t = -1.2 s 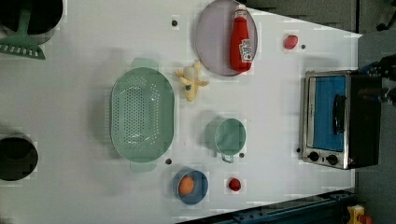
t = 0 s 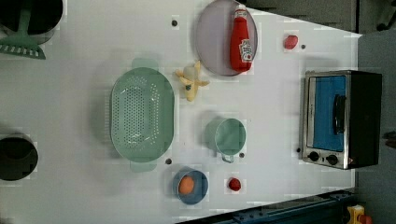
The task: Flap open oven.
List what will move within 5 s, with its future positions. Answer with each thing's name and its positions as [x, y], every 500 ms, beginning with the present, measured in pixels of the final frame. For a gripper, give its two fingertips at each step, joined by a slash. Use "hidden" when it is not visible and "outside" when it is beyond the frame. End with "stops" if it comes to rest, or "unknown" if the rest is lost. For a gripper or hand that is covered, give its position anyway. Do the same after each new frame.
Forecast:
blue oven door with black handle: [327, 114] [327, 114] [327, 114] [327, 114] [327, 114] [327, 114] [327, 114] [327, 114] [322, 113] [309, 113] [297, 113]
robot gripper: [382, 136]/[385, 143] [375, 135]/[376, 140] [371, 131]/[371, 135] [367, 125]/[367, 128] [356, 122]/[356, 125] [345, 118]/[345, 121] [340, 116]/[340, 119] [338, 115]/[338, 118] [320, 112]/[320, 116] [298, 110]/[298, 114] [286, 111]/[286, 115]

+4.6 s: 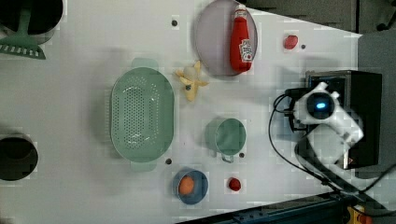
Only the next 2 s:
blue oven door with black handle: [304, 113] [294, 113] stops
robot gripper: [292, 110]/[292, 114] [283, 111]/[283, 115] [281, 105]/[282, 108] [279, 98]/[281, 101] [278, 95]/[281, 98]

